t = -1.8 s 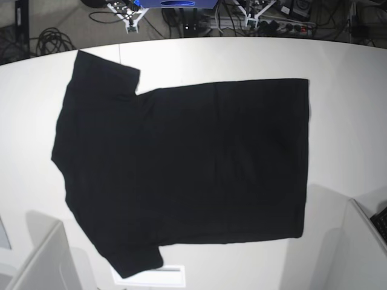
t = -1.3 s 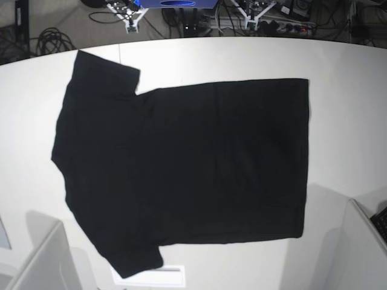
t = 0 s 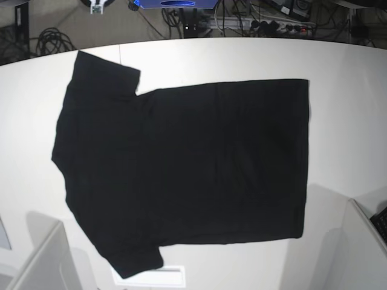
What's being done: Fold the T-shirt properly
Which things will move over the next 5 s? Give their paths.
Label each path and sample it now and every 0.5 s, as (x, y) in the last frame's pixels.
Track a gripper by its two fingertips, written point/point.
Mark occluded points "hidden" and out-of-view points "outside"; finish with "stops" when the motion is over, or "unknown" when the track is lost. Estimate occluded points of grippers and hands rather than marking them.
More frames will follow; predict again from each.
black T-shirt: (178, 164) (178, 164) (178, 164) (178, 164) (178, 164) (178, 164) (178, 164) (177, 162) (176, 159) (186, 136) (188, 134)
robot's left gripper: outside (297, 13)/(297, 13) (295, 31)/(295, 31) (349, 57)/(328, 60) (349, 61)/(325, 68) (338, 70)/(315, 78) (317, 86)/(295, 95) (310, 92)/(291, 101) (294, 92)/(293, 92) (313, 69)/(313, 70) (305, 73)/(305, 73)
robot's right gripper: outside (68, 21)/(68, 21) (40, 55)/(40, 55) (65, 87)/(53, 81) (71, 84)/(61, 77) (85, 87)/(74, 82) (80, 82)/(80, 82) (77, 82)/(77, 82) (74, 77)/(73, 77) (75, 60)/(75, 59) (86, 78)/(86, 78)

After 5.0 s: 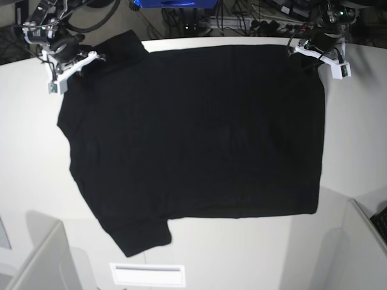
black T-shirt: (188, 134) (189, 144) (190, 155) (190, 158) (190, 162) (192, 164) stops
robot's left gripper: (305, 73)/(305, 73) (303, 96)/(303, 96) (308, 113)/(308, 113) (309, 113)/(309, 113) (322, 119)/(322, 119) (323, 120)/(322, 120) (327, 117)/(327, 117) (321, 121)/(320, 122) (322, 125)/(321, 126) (328, 129)/(319, 139) (363, 139)/(353, 153)
robot's right gripper: (86, 78)/(86, 78) (81, 105)/(80, 105) (86, 129)/(85, 129) (100, 149)/(99, 149) (101, 161)/(100, 161) (98, 160)/(98, 160) (99, 162)/(98, 161) (103, 160)/(102, 160) (102, 163)/(101, 163) (108, 160)/(98, 157) (79, 161)/(70, 156)

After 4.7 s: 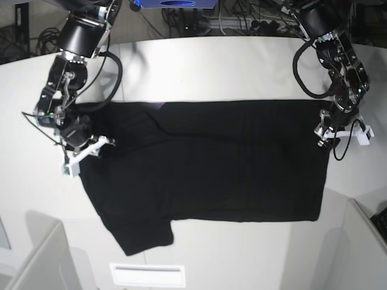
black T-shirt: (193, 165) (193, 165) (193, 165) (193, 165) (193, 165) (194, 161) (195, 150) (196, 134) (196, 123) (197, 119) (198, 117)
robot's left gripper: (333, 138)/(322, 152) (367, 103)/(358, 117) (350, 98)/(342, 110) (334, 111)/(325, 122) (335, 115)/(326, 127) (328, 117)/(328, 118) (334, 107)/(333, 108) (336, 82)/(335, 82) (336, 76)/(335, 77) (335, 67)/(335, 67) (368, 70)/(347, 82)
robot's right gripper: (105, 161)/(95, 158) (73, 142)/(64, 133) (76, 111)/(72, 99) (76, 116)/(72, 104) (76, 122)/(73, 112) (77, 116)/(77, 115) (72, 111)/(72, 110) (72, 81)/(71, 81) (72, 71)/(71, 70) (73, 68)/(73, 67) (64, 72)/(58, 65)

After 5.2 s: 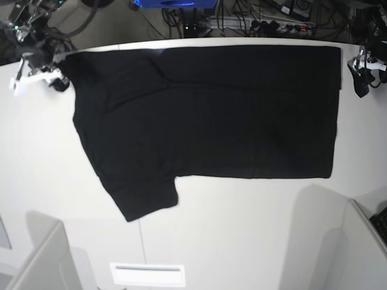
robot's left gripper: (379, 84)/(359, 96) (363, 110)/(363, 110) (362, 107)/(362, 107) (363, 106)/(363, 106) (374, 118)/(351, 129) (361, 153)/(340, 163) (346, 173)/(323, 181) (333, 178)/(310, 185) (321, 178)/(320, 179) (321, 179)/(320, 179) (326, 170)/(325, 170)
robot's right gripper: (61, 92)/(54, 84) (88, 165)/(79, 159) (104, 200)/(90, 192) (117, 198)/(101, 192) (108, 191)/(107, 191) (108, 191)/(107, 191) (108, 191)/(108, 191) (108, 191)/(108, 191) (107, 191)/(107, 191) (102, 195)/(102, 195) (99, 190)/(98, 190)

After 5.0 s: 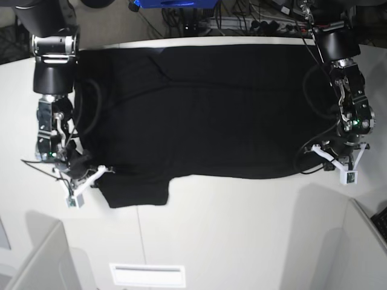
black T-shirt: (198, 115) (198, 110) (198, 100) (199, 94) (201, 89) (202, 85) (202, 82) stops
robot's left gripper: (326, 170)/(325, 170) (332, 154)/(331, 154) (340, 141)/(339, 141) (337, 130)/(336, 130) (344, 121)/(343, 121) (350, 105)/(349, 105) (349, 92)/(348, 92) (346, 88)/(345, 88) (347, 88)/(346, 88) (356, 85)/(335, 86) (331, 80)/(331, 80)
robot's right gripper: (99, 190)/(98, 190) (88, 177)/(88, 177) (89, 171)/(89, 171) (75, 161)/(74, 161) (76, 144)/(75, 144) (70, 126)/(70, 126) (77, 103)/(77, 103) (81, 95)/(81, 95) (83, 90)/(82, 90) (77, 93)/(75, 92) (94, 91)/(94, 91)

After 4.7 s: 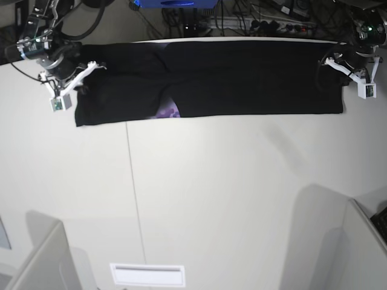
black T-shirt: (204, 80) (204, 80) (203, 109) (203, 109) (203, 109) (205, 109) (212, 109) (219, 109) (226, 109) (213, 109) (199, 110)
robot's left gripper: (338, 85)/(338, 85) (328, 84)/(328, 84) (332, 115)/(332, 115) (349, 113)/(349, 114) (359, 91)/(336, 102) (337, 98)/(317, 106) (326, 100)/(325, 100) (340, 105)/(338, 106) (352, 111)/(351, 112) (310, 111)/(309, 111) (258, 117)/(256, 116)
robot's right gripper: (90, 97)/(90, 97) (94, 95)/(94, 95) (90, 128)/(90, 128) (87, 141)/(87, 141) (90, 136)/(90, 136) (91, 131)/(91, 131) (91, 131)/(91, 131) (99, 129)/(99, 129) (99, 128)/(99, 128) (99, 128)/(99, 128) (100, 125)/(100, 125)

